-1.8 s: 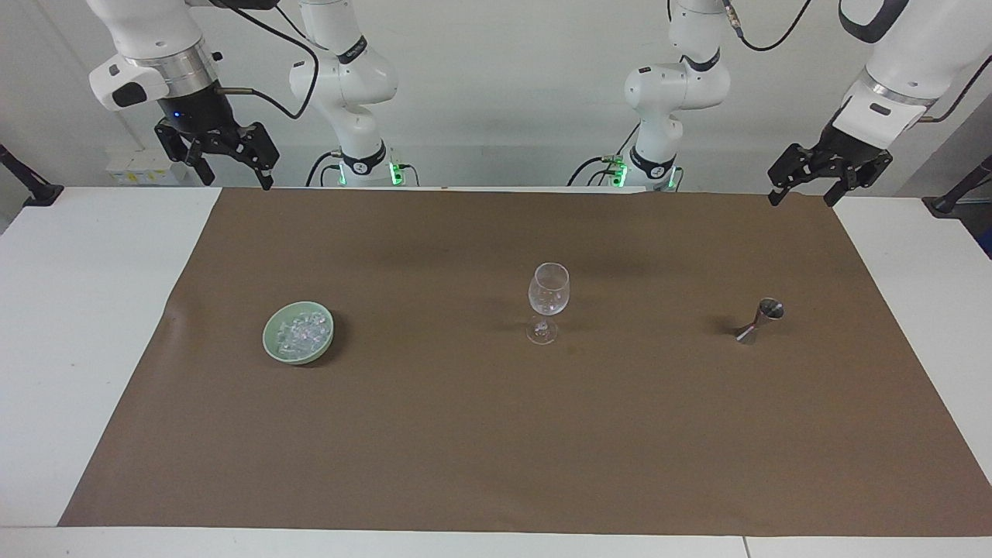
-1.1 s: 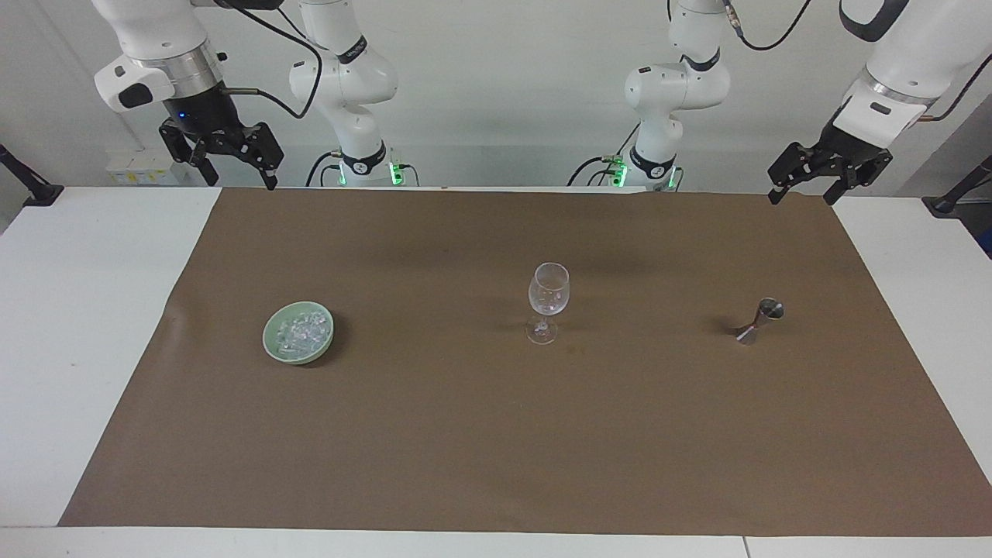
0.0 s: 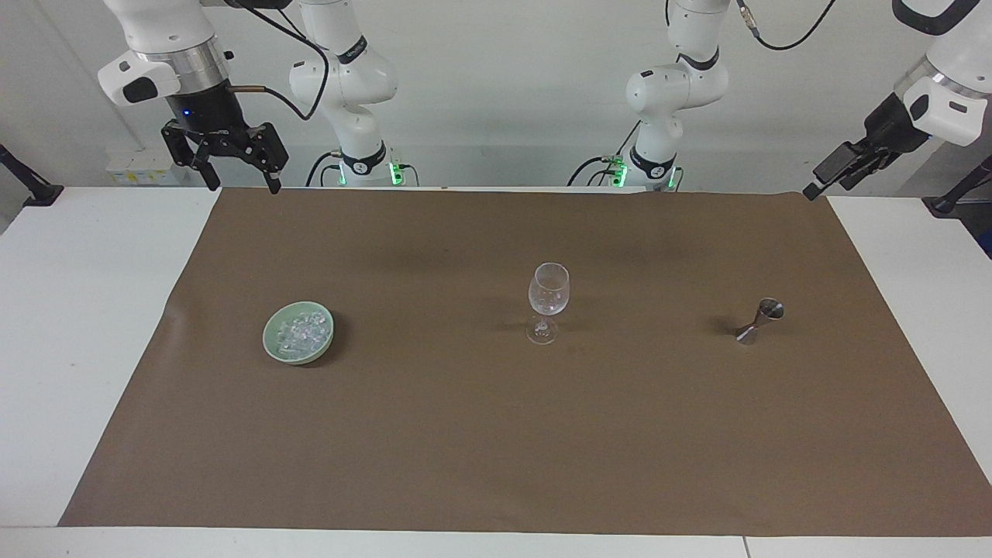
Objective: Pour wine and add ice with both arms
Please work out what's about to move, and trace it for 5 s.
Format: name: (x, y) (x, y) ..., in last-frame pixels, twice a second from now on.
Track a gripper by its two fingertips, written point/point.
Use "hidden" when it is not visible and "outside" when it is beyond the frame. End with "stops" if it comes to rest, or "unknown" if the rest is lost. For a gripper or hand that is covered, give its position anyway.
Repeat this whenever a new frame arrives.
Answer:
robot's left gripper: (812, 195)/(846, 186) (836, 213)/(852, 200) (844, 249)/(840, 226) (839, 274)/(826, 249) (830, 281)/(818, 255) (817, 287)/(806, 260) (812, 288)/(802, 261) (803, 291)/(791, 263) (800, 305)/(783, 274) (790, 319)/(771, 286) (783, 330)/(763, 295)

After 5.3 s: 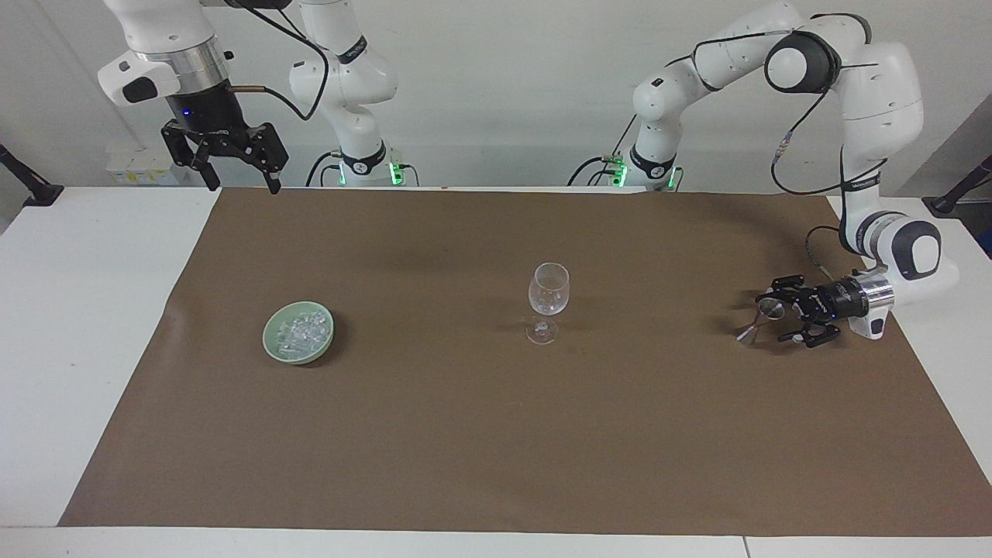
robot's left gripper: (781, 338)/(760, 302) (778, 342)/(756, 307) (776, 343)/(755, 307) (775, 343)/(754, 308) (773, 342)/(753, 310) (769, 341)/(752, 314) (764, 338)/(752, 318) (759, 332)/(754, 324) (762, 333)/(757, 325) (757, 336)/(751, 328) (748, 343)/(743, 335)

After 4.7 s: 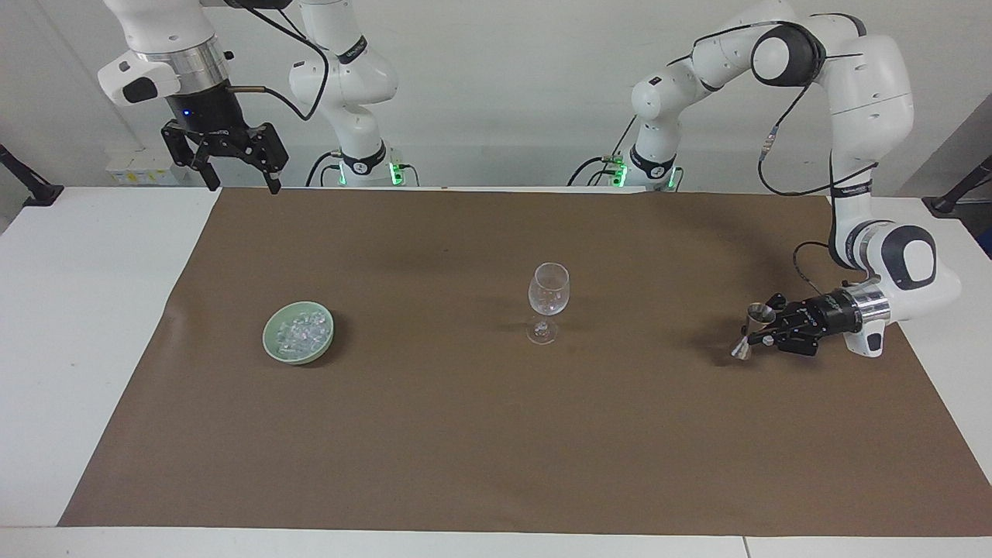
metal jigger: (752, 330) (740, 331) (722, 330) (698, 321) (675, 312) (651, 306) (617, 303) (608, 298) (601, 291) (593, 290) (591, 290)
robot's left gripper: (752, 340)/(747, 332) (743, 344)/(738, 336) (725, 341)/(720, 332) (702, 332)/(697, 324) (683, 323)/(677, 315) (657, 318)/(652, 310) (620, 313)/(615, 306) (612, 311)/(608, 305) (608, 300)/(604, 295) (595, 299)/(592, 294) (595, 299)/(592, 295)

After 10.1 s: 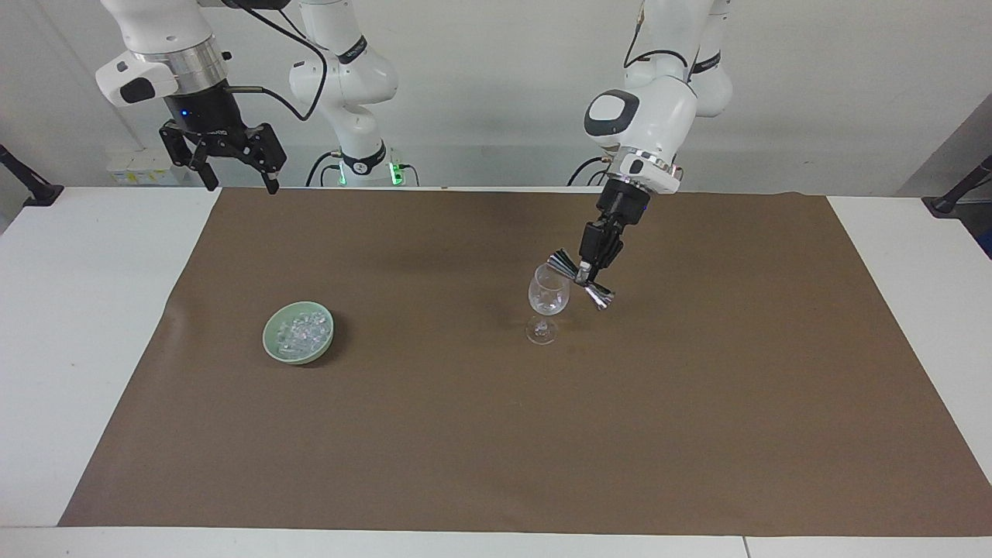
metal jigger: (580, 279) (580, 279) (580, 279) (597, 279) (672, 272) (708, 263) (719, 261) (731, 265) (744, 277) (748, 292) (748, 297)
robot's left gripper: (581, 284)/(585, 286) (581, 284)/(585, 286) (581, 285)/(584, 286) (602, 285)/(603, 286) (677, 280)/(675, 278) (715, 271)/(711, 268) (725, 269)/(720, 266) (729, 272)/(724, 266) (746, 291)/(740, 284) (746, 304)/(740, 296) (748, 307)/(743, 299)
robot's right gripper: (214, 185)/(272, 188) (215, 185)/(272, 188) (215, 185)/(272, 188) (211, 180)/(267, 184) (213, 187)/(269, 191) (239, 249)/(290, 253) (258, 298)/(305, 301) (273, 322)/(315, 326) (282, 326)/(314, 329) (293, 329)/(305, 330) (287, 324)/(300, 325)

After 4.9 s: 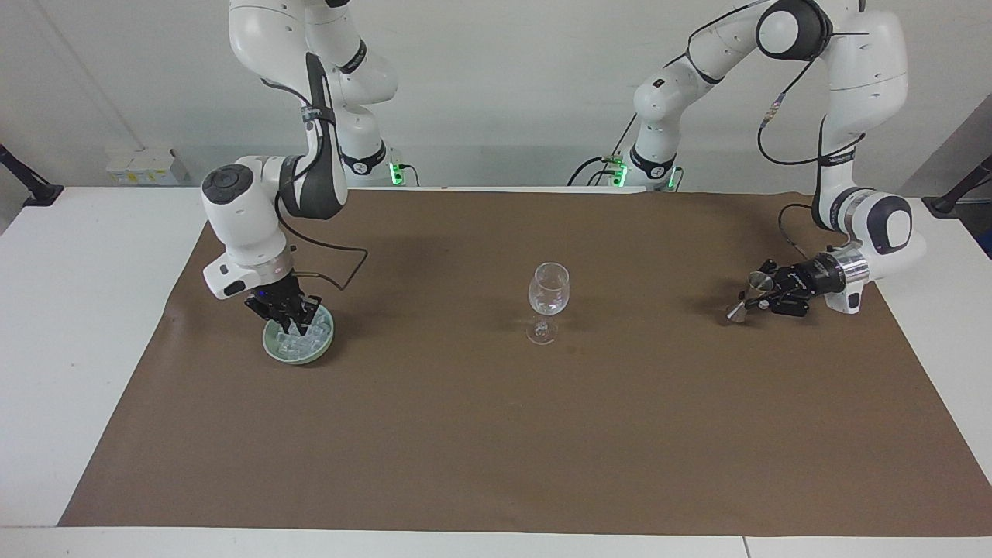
clear ice cube: (296, 330) (306, 319) (359, 309) (480, 274) (530, 260) (546, 258) (552, 264) (551, 285) (549, 299) stops
robot's left gripper: (749, 306)/(744, 299) (743, 310)/(738, 303) (744, 312)/(739, 304) (743, 312)/(738, 304) (743, 313)/(738, 305) (752, 320)/(740, 301) (765, 319)/(747, 291) (797, 315)/(777, 281) (817, 303)/(803, 271) (802, 267)/(807, 240) (784, 227)/(817, 213)
robot's right gripper: (288, 328)/(301, 329) (317, 312)/(331, 312) (408, 297)/(422, 297) (493, 268)/(507, 267) (534, 255)/(548, 254) (542, 259)/(556, 257) (546, 267)/(559, 265) (539, 266)/(566, 263) (502, 255)/(551, 251) (390, 218)/(443, 218) (306, 180)/(361, 185)

